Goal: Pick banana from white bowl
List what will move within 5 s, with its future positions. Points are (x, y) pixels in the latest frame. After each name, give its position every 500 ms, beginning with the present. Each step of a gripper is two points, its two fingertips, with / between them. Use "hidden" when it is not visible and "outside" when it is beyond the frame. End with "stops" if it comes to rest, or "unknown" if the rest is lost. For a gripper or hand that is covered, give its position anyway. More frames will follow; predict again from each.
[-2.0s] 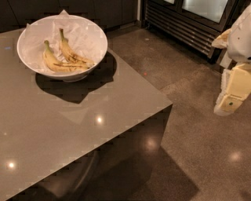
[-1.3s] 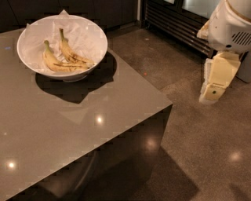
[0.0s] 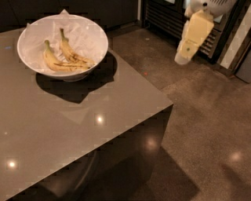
robot gripper: (181, 62)/(190, 31) (170, 54)/(181, 24) (150, 46)/(161, 15) (128, 39)/(138, 9) (120, 35)/(130, 7) (105, 33)/(114, 6) (97, 36)/(104, 9) (96, 40)/(102, 13) (95, 41)/(101, 15) (90, 43)/(95, 18) (85, 45)/(89, 20)

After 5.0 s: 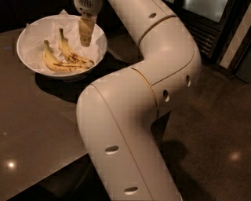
robot gripper: (85, 45)/(89, 20) (83, 48)/(86, 24) (81, 50)/(82, 27) (79, 54)/(80, 31) (76, 58)/(78, 35) (76, 61)/(78, 38) (76, 62)/(78, 41) (76, 63)/(78, 44) (76, 63)/(78, 48) (77, 62)/(79, 51) (77, 60)/(79, 50)

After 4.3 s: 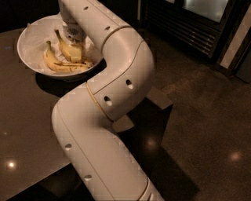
yellow banana: (71, 53) (71, 52) (72, 51) (71, 48) (70, 41) (68, 34) (75, 31) (87, 31) (83, 24) (86, 23) (89, 26)
robot gripper: (76, 62)/(79, 51) (77, 61)/(79, 50) (77, 59)/(79, 50) (77, 56)/(79, 47) (76, 47)/(78, 39) (74, 39)/(77, 31) (81, 37)/(85, 28) (93, 38)/(96, 29) (89, 31)/(92, 22) (92, 31)/(95, 22) (93, 34)/(97, 25)

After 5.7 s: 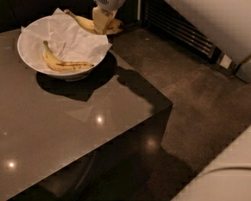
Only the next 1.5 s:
yellow banana: (96, 25) (92, 31) (88, 37) (86, 41)
robot gripper: (100, 34)/(105, 25) (96, 41)/(101, 32) (92, 48)/(98, 39) (90, 53)/(95, 43)

